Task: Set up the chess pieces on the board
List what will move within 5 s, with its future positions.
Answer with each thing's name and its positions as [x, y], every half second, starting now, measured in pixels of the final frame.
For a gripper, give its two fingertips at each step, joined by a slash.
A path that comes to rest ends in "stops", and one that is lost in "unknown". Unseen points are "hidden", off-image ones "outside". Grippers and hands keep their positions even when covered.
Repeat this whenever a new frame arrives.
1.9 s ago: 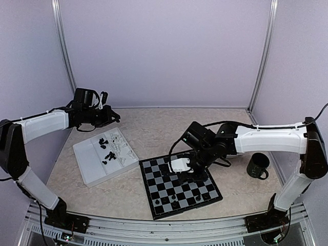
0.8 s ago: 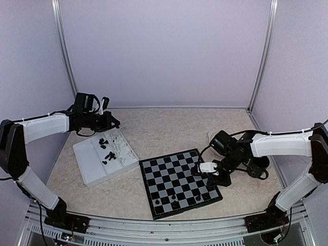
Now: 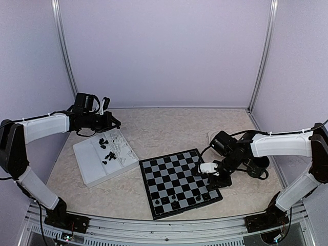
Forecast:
black pawn: [118, 128] [121, 129] [124, 131] [124, 133] [125, 133] [133, 133] hidden hidden hidden hidden hidden
robot's left gripper: [119, 124]/[119, 124] [119, 125]/[120, 124] [124, 128]/[125, 127] [125, 129]/[126, 129] [126, 130]/[126, 130] [135, 130]/[136, 130] [173, 139]/[174, 139] [170, 164]/[171, 165] [167, 172]/[168, 174] [167, 174]/[168, 177] [167, 168]/[170, 172]
robot's right gripper: [210, 189]/[209, 183] [210, 189]/[210, 183] [205, 185]/[204, 179] [205, 185]/[204, 180] [207, 187]/[207, 181] [196, 172]/[195, 165] [179, 139]/[180, 131] [203, 155]/[203, 147] [202, 156]/[202, 148] [201, 157]/[202, 149] [201, 159]/[202, 151]

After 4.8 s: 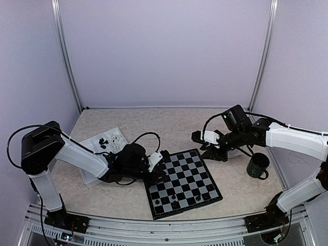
robot's left gripper: [165, 174]/[167, 177] [167, 171]/[170, 174] [166, 174]/[167, 176] [194, 179]/[195, 181] [204, 188]/[205, 190] [204, 187]/[206, 190] [202, 183]/[205, 187] [144, 144]/[149, 147] [102, 150]/[106, 150] [103, 157]/[107, 158] [105, 154]/[109, 155]
robot's right gripper: [201, 157]/[202, 149] [203, 162]/[204, 154] [203, 161]/[204, 153] [208, 153]/[210, 146] [212, 147]/[215, 141] [212, 147]/[215, 141] [212, 148]/[215, 141] [212, 148]/[215, 141] [211, 150]/[214, 142] stops

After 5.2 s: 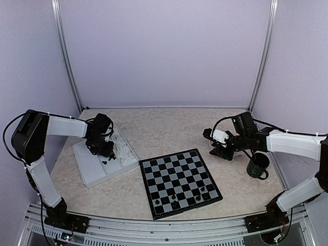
black bishop: hidden hidden hidden [150, 155] hidden hidden [172, 143] [173, 141] [175, 141] [178, 142] hidden
robot's left gripper: [106, 154]/[110, 155] [108, 153]/[110, 154] [132, 149]/[134, 149] [155, 164]/[156, 164] [159, 169]/[160, 169] [154, 159]/[157, 160] [156, 133]/[161, 137] [167, 139]/[172, 143] [173, 138]/[176, 141] [175, 136]/[177, 137] [187, 179]/[188, 181]
robot's right gripper: [211, 153]/[213, 145] [210, 154]/[212, 147] [189, 146]/[188, 136] [167, 164]/[162, 151] [163, 170]/[159, 161] [164, 162]/[163, 158] [174, 149]/[173, 146] [174, 148]/[173, 145] [174, 148]/[173, 145] [191, 147]/[189, 137] [219, 131]/[222, 123]

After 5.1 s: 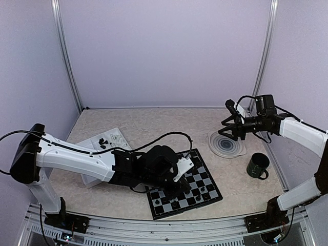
robot's left gripper: [188, 186]/[190, 188] [191, 197]/[192, 199] [194, 196]/[195, 198] [193, 197]/[195, 199] [192, 195]/[194, 200] [188, 186]/[192, 193] [121, 153]/[130, 156] [105, 160]/[111, 161] [105, 159]/[111, 160] [109, 159]/[113, 161] [110, 160]/[112, 161]
robot's right gripper: [219, 132]/[222, 124] [219, 133]/[222, 124] [219, 133]/[222, 124] [219, 133]/[222, 125] [218, 134]/[221, 125] [218, 135]/[221, 126] [217, 138]/[219, 129] [215, 140]/[218, 130] stops

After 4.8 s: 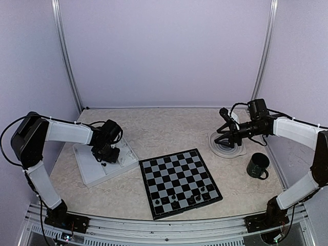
black pawn: hidden hidden [129, 149] hidden hidden [174, 151] [172, 149] [172, 147] [172, 147] hidden [178, 189]
robot's left gripper: [111, 159]/[112, 160] [111, 153]/[112, 154] [142, 163]/[143, 163] [163, 171]/[163, 171] [166, 172]/[166, 172] [158, 167]/[160, 167] [162, 143]/[167, 147] [169, 143]/[175, 148] [174, 142]/[177, 145] [173, 144]/[175, 146] [177, 179]/[178, 181]
robot's right gripper: [215, 142]/[217, 132] [213, 143]/[215, 133] [187, 156]/[185, 142] [173, 178]/[167, 164] [167, 174]/[165, 168] [169, 170]/[168, 167] [174, 150]/[173, 148] [173, 151]/[172, 149] [173, 152]/[172, 149] [195, 147]/[193, 137] [211, 151]/[212, 142]

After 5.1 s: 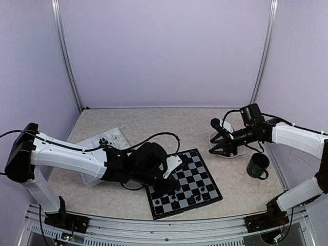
black pawn: [178, 189] [181, 194] stops
robot's left gripper: [178, 186]/[180, 188] [186, 191]/[187, 193] [183, 195]/[184, 196] [183, 193]/[184, 195] [181, 192]/[183, 196] [179, 180]/[183, 185] [103, 141]/[109, 141] [99, 146]/[104, 147] [101, 144]/[106, 144] [103, 145]/[108, 146] [106, 145]/[108, 146]

